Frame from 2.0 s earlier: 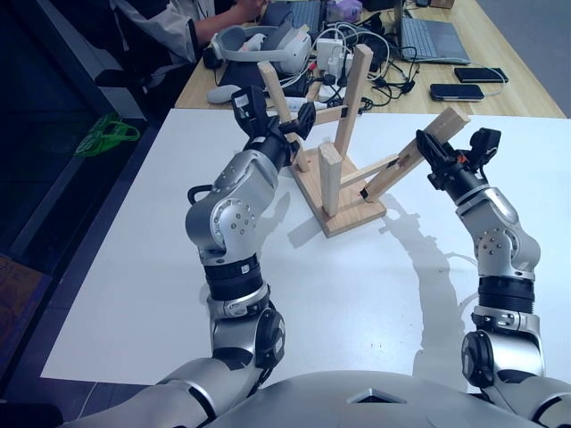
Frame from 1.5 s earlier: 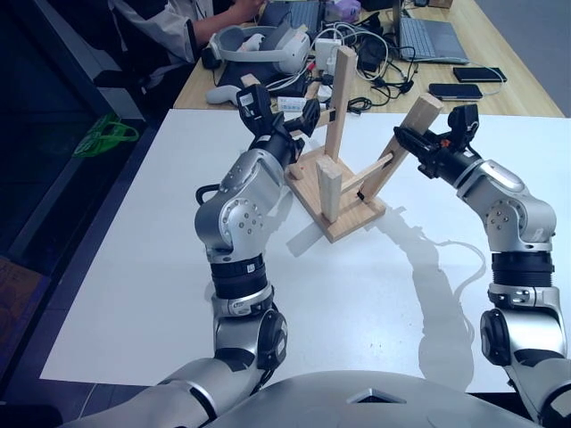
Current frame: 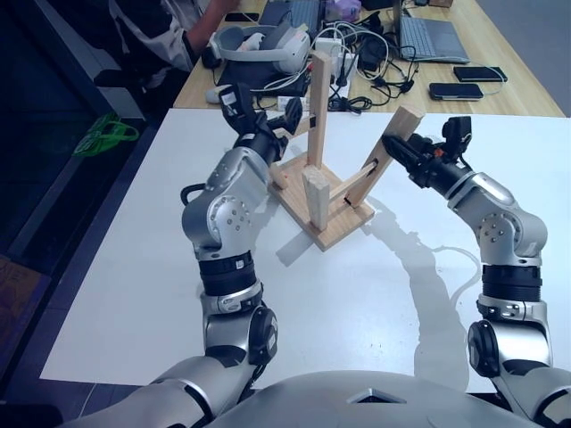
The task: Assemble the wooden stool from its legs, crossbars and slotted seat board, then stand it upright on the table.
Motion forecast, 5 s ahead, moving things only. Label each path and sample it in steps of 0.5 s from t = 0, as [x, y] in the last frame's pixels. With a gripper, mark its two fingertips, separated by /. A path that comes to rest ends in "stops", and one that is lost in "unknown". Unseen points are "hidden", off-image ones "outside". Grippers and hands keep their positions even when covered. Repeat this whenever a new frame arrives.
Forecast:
wooden stool: [321, 158] [317, 160] [312, 162] [309, 163] [309, 163] [309, 163] [309, 163] [305, 156] [306, 156] [318, 159] [321, 160]
left gripper: [247, 95]/[297, 98] [224, 87]/[271, 86] [201, 79]/[245, 73] [179, 74]/[221, 65] [186, 74]/[229, 65] [159, 119]/[202, 114] [202, 181]/[245, 183] [216, 169]/[260, 172] [219, 173]/[264, 178] [243, 169]/[287, 179] [234, 150]/[279, 157]
right gripper: [383, 136]/[397, 132] [376, 124]/[390, 120] [369, 112]/[382, 108] [368, 61]/[381, 57] [343, 87]/[358, 78] [423, 75]/[436, 74] [368, 166]/[382, 164] [352, 174]/[366, 169] [356, 171]/[368, 164] [380, 156]/[394, 147] [434, 158]/[450, 143]

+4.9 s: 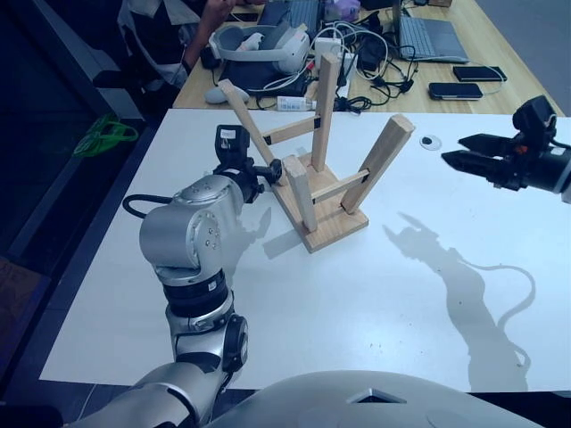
wooden stool: [321, 160] [321, 160] [321, 159] [319, 158] [315, 159] [310, 161] [314, 152] [315, 147] [316, 143] stops
left gripper: [234, 152]/[278, 160] [236, 141]/[281, 145] [238, 134]/[284, 136] [242, 133]/[287, 135] [244, 132]/[289, 135] [243, 130]/[288, 133] [249, 122]/[295, 126] [252, 116]/[298, 121] [254, 110]/[300, 115] [253, 107]/[300, 111] [255, 99]/[302, 103]
right gripper: [441, 156]/[458, 141] [405, 166]/[421, 153] [381, 170]/[396, 159] [379, 170]/[394, 160] [371, 174]/[386, 161] [364, 174]/[379, 159] [398, 149]/[415, 139] [385, 138]/[402, 128] [372, 127]/[390, 118] [355, 121]/[369, 108] [349, 146]/[360, 129]

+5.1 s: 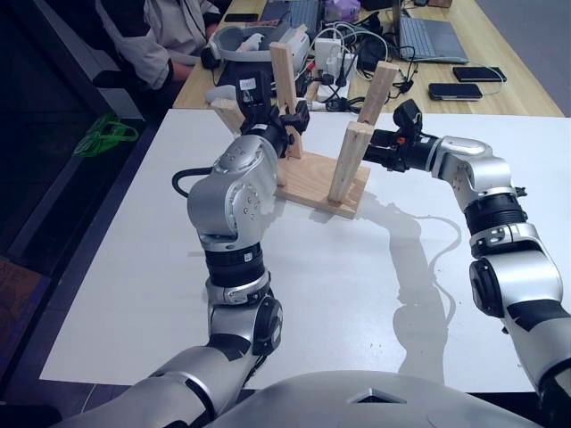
wooden stool: [315, 139] [315, 139] [313, 139] [311, 140] [311, 140] [311, 140] [318, 127] [316, 124] [351, 127] [373, 126] [381, 126]
left gripper: [256, 97]/[303, 101] [254, 91]/[302, 94] [249, 82]/[301, 76] [215, 87]/[270, 82] [221, 114]/[272, 113] [233, 136]/[282, 137] [219, 163]/[267, 163] [213, 164]/[260, 164] [211, 157]/[257, 157] [213, 152]/[259, 152] [214, 148]/[261, 148]
right gripper: [349, 152]/[360, 135] [387, 92]/[402, 81] [375, 170]/[391, 157] [362, 185]/[375, 174] [344, 193]/[358, 172] [325, 186]/[340, 173] [328, 154]/[344, 148] [333, 126]/[349, 126] [377, 113]/[390, 112] [400, 110]/[412, 109] [396, 113]/[407, 111]

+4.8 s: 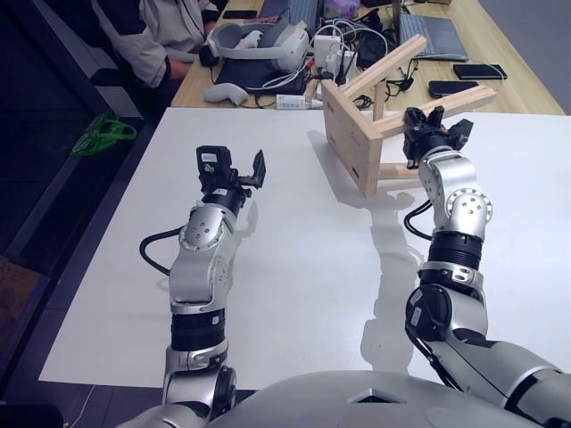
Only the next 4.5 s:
wooden stool: [384, 125] [378, 129] [371, 133] [370, 133] [370, 131] [366, 125] [361, 118] [357, 111] [340, 99] [324, 110]
left gripper: [214, 149]/[261, 149] [213, 146]/[261, 146] [212, 142]/[260, 142] [208, 141]/[256, 140] [204, 141]/[252, 138] [205, 139]/[252, 137] stops
right gripper: [410, 110]/[421, 109] [375, 117]/[386, 114] [340, 124]/[351, 119] [342, 130]/[350, 132] [352, 136]/[357, 146] [353, 123]/[355, 136] [354, 110]/[354, 125] [355, 97]/[352, 114] [365, 88]/[350, 108] [374, 117]/[355, 126]

